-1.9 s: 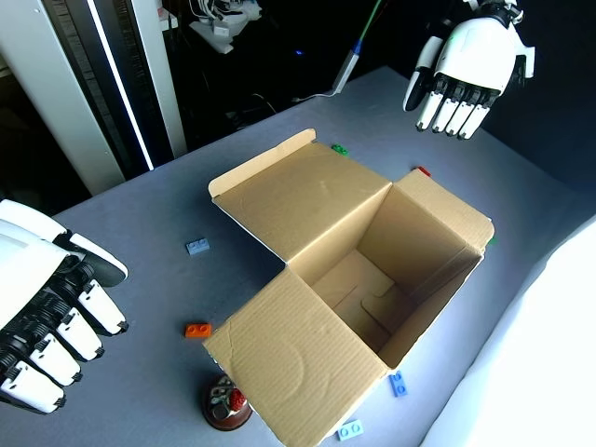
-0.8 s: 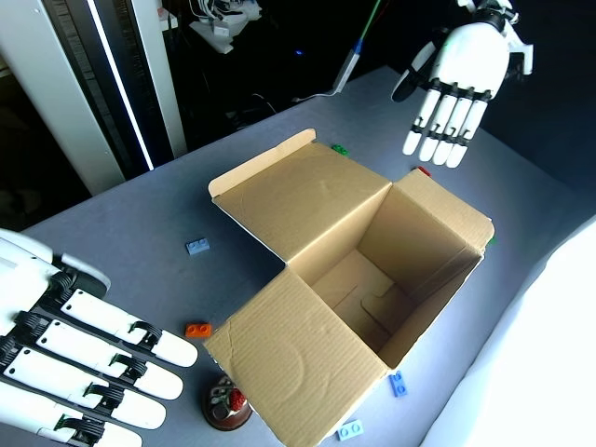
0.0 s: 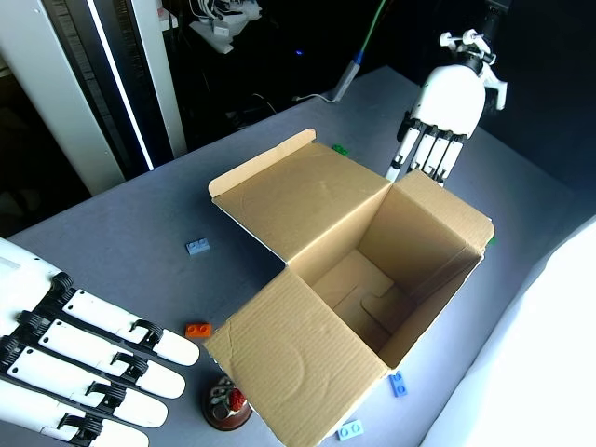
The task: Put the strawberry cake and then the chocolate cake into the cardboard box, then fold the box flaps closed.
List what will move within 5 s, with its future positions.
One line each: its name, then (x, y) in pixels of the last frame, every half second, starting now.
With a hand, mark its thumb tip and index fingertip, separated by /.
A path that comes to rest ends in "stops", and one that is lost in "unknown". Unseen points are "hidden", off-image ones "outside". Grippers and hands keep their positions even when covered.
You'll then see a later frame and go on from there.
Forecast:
right robot hand: (399, 139)/(388, 183) (406, 166)/(402, 201) (404, 180)/(402, 216) (410, 189)/(407, 222) (410, 193)/(407, 223) (410, 193)/(408, 221) (409, 194)/(409, 218) (412, 190)/(416, 214) (424, 175)/(434, 200) (448, 166)/(460, 190) (474, 155)/(489, 179)

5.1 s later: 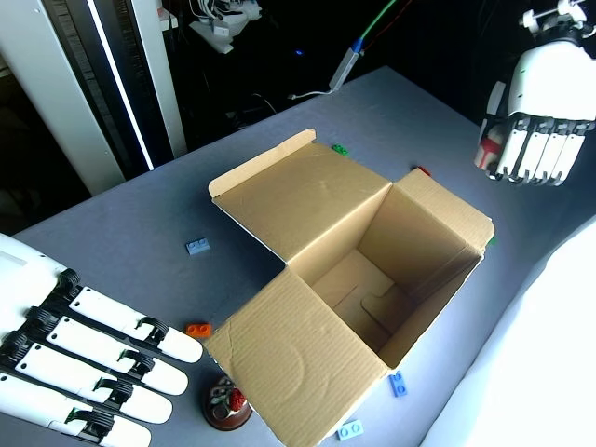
red and white strawberry cake: (490, 152) (490, 156) (459, 167) (439, 198) (415, 231) (372, 285) (332, 291) stops
brown chocolate cake: (227, 403) (227, 403) (227, 403) (227, 403) (227, 403) (227, 403) (227, 403) (227, 403) (227, 403) (227, 403) (216, 387)
left robot hand: (95, 300)/(199, 352) (95, 300)/(198, 353) (95, 300)/(200, 351) (96, 308)/(197, 363) (100, 327)/(192, 392) (123, 336)/(198, 431) (169, 342)/(243, 427) (188, 355)/(260, 435) (205, 368)/(276, 442) (204, 372)/(277, 438) (204, 372)/(244, 416)
right robot hand: (480, 152)/(496, 177) (481, 152)/(495, 181) (452, 162)/(441, 194) (431, 189)/(403, 222) (403, 220)/(373, 251) (367, 206)/(358, 289) (376, 176)/(385, 276) (408, 155)/(432, 235) (430, 137)/(465, 198) (405, 130)/(432, 183) (402, 129)/(429, 183)

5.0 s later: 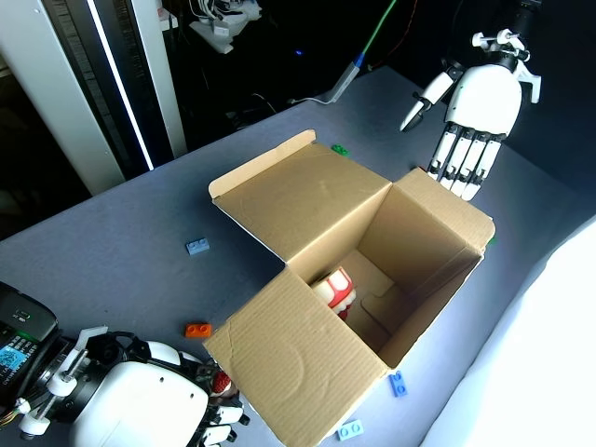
brown chocolate cake: (216, 387) (181, 409) (145, 430) (204, 395) (313, 300) (364, 257) hidden hidden hidden (344, 325) (344, 325)
left robot hand: (204, 372)/(244, 416) (167, 391)/(192, 432) (130, 410)/(140, 445) (185, 370)/(218, 427) (286, 288)/(350, 333) (342, 243)/(421, 276) (339, 232)/(442, 263) (336, 222)/(463, 250) (300, 244)/(447, 301) (196, 296)/(274, 415) (162, 316)/(219, 430)
right robot hand: (402, 129)/(429, 183) (401, 129)/(428, 182) (399, 129)/(427, 182) (398, 133)/(424, 183) (394, 139)/(424, 187) (392, 146)/(424, 189) (393, 149)/(426, 190) (395, 152)/(427, 192) (400, 155)/(433, 196) (421, 149)/(471, 198) (421, 138)/(471, 194)

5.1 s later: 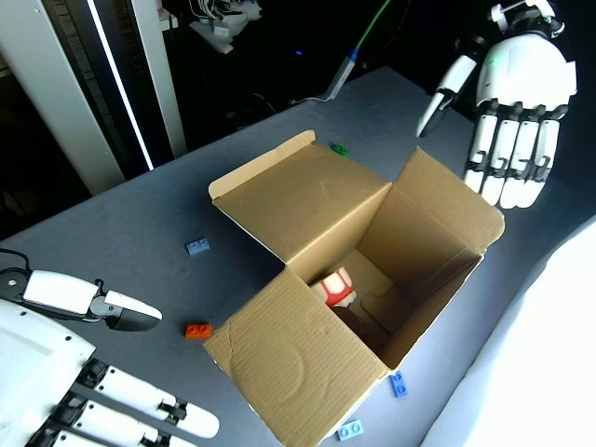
cardboard box: (348, 274) (343, 277) (343, 277) (342, 277) (344, 272) (351, 258) (353, 263) (361, 273) (352, 259) (352, 259) (351, 253)
left robot hand: (159, 318)/(216, 427) (155, 324)/(208, 412) (181, 310)/(235, 381) (205, 287)/(261, 350) (229, 275)/(299, 349) (277, 237)/(370, 303) (287, 233)/(359, 290) (287, 240)/(359, 291) (269, 228)/(348, 287) (183, 246)/(250, 345) (165, 268)/(226, 373)
right robot hand: (419, 136)/(469, 193) (393, 139)/(426, 203) (373, 147)/(395, 212) (359, 156)/(375, 222) (371, 155)/(395, 221) (401, 146)/(441, 213) (415, 148)/(450, 210) (385, 143)/(402, 199) (364, 131)/(372, 188) (337, 122)/(340, 171) (316, 113)/(322, 155)

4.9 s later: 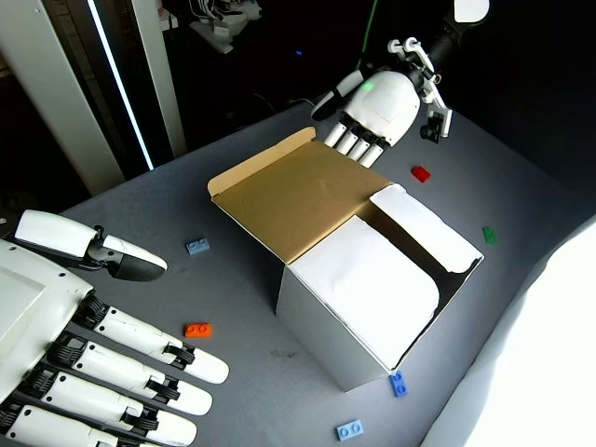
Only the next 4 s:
cardboard box: (351, 257) (352, 237) (375, 259) (385, 284) stops
left robot hand: (165, 268)/(225, 373) (167, 267)/(228, 371) (170, 264)/(232, 364) (171, 264)/(234, 362) (171, 264)/(232, 363) (171, 264)/(232, 363) (170, 262)/(233, 355) (170, 260)/(212, 351) (170, 259)/(180, 348)
right robot hand: (314, 117)/(318, 157) (326, 95)/(340, 146) (330, 90)/(336, 149) (348, 133)/(372, 198) (348, 158)/(373, 226) (362, 157)/(388, 225) (395, 137)/(429, 203) (405, 121)/(431, 177) (404, 115)/(423, 160)

